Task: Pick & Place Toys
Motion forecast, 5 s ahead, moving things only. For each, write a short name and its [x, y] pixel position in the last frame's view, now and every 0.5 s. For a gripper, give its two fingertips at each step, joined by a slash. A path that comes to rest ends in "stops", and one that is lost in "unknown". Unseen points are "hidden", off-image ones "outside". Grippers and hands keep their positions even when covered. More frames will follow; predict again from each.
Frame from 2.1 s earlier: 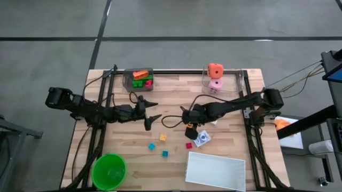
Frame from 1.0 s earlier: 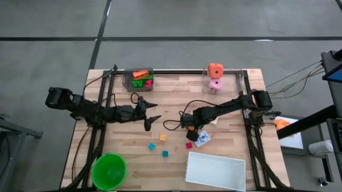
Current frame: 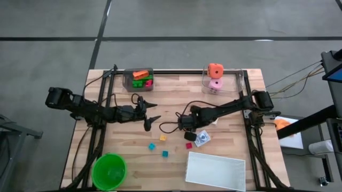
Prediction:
long yellow toy brick: hidden hidden [176, 113] [176, 112] [175, 111] [175, 111] [171, 108] [164, 104] [150, 91] [141, 81] [140, 84]
robot's left gripper: [157, 105]/[161, 116] [158, 107]/[161, 116] [165, 108]/[168, 116] [173, 108]/[177, 115] [174, 111]/[175, 113] [174, 110]/[174, 113] [173, 111]/[174, 113] [166, 107]/[166, 110] [148, 91]/[150, 93] [138, 81]/[140, 82] [137, 81]/[143, 85]
robot's right gripper: [188, 126]/[189, 122] [180, 119]/[181, 116] [178, 115]/[179, 112] [178, 114]/[179, 111] [177, 115]/[178, 112] [176, 117]/[178, 110] [177, 126]/[180, 116] [175, 139]/[175, 127] [193, 137]/[191, 124] stops

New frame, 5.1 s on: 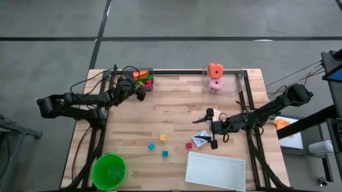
small yellow toy block: [163, 138] [163, 138] [163, 138] [163, 138] [163, 138] [163, 138] [164, 138] [167, 133] [161, 105] [144, 82] [141, 82]
robot's left gripper: [136, 81]/[143, 85] [146, 88]/[150, 96] [155, 112]/[155, 122] [163, 129]/[161, 139] [164, 132]/[162, 142] [165, 131]/[163, 140] [164, 133]/[164, 138] [172, 137]/[170, 142] [162, 103]/[163, 107] [142, 80]/[145, 83] [139, 80]/[145, 85]

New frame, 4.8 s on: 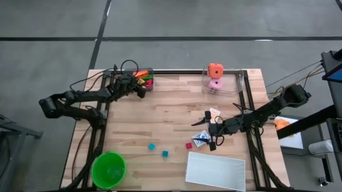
robot's left gripper: [140, 81]/[144, 84] [138, 80]/[146, 85] [148, 84]/[153, 91] [157, 116]/[156, 127] [162, 134]/[159, 146] [166, 148]/[162, 160] [167, 148]/[164, 159] [167, 150]/[165, 159] [167, 152]/[165, 160] [166, 153]/[164, 157] [169, 147]/[167, 152]

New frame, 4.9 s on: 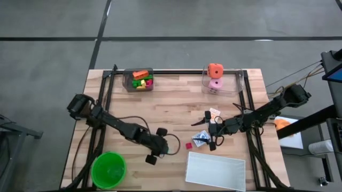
teal toy block: hidden [159, 110] [145, 88] [145, 84] stops
robot's left gripper: [168, 149]/[166, 153] [164, 119]/[164, 124] [145, 83]/[148, 86] [140, 80]/[146, 84] [148, 86]/[153, 91] [156, 118]/[155, 127] [155, 133]/[152, 142] [158, 142]/[153, 153] stops

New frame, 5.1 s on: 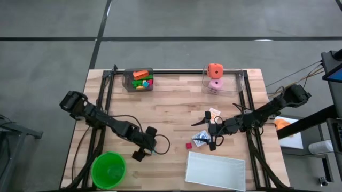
blue toy block: hidden hidden hidden [163, 149] [171, 133] [164, 97] [148, 79] [144, 78] stops
robot's left gripper: [156, 143]/[150, 154] [156, 143]/[150, 152] [153, 144]/[151, 148] [166, 148]/[164, 153] [173, 132]/[173, 137] [165, 95]/[166, 100] [147, 78]/[150, 80] [143, 77]/[148, 80] stops

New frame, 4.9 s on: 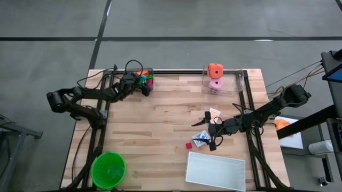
blue toy block: [143, 77] [145, 79] [147, 81] stops
robot's left gripper: [142, 76]/[150, 82] [145, 78]/[153, 82] [148, 79]/[156, 83] [148, 81]/[155, 86] [149, 80]/[156, 85] [150, 79]/[157, 84] [165, 97]/[166, 108] [171, 110]/[171, 120] [179, 130]/[176, 141] [186, 137]/[183, 147] [189, 141]/[186, 152]
robot's right gripper: [193, 138]/[192, 127] [193, 138]/[192, 127] [193, 138]/[192, 127] [193, 138]/[192, 127] [193, 138]/[192, 127] [193, 138]/[192, 127] [193, 138]/[191, 126] [188, 134]/[188, 122] stops

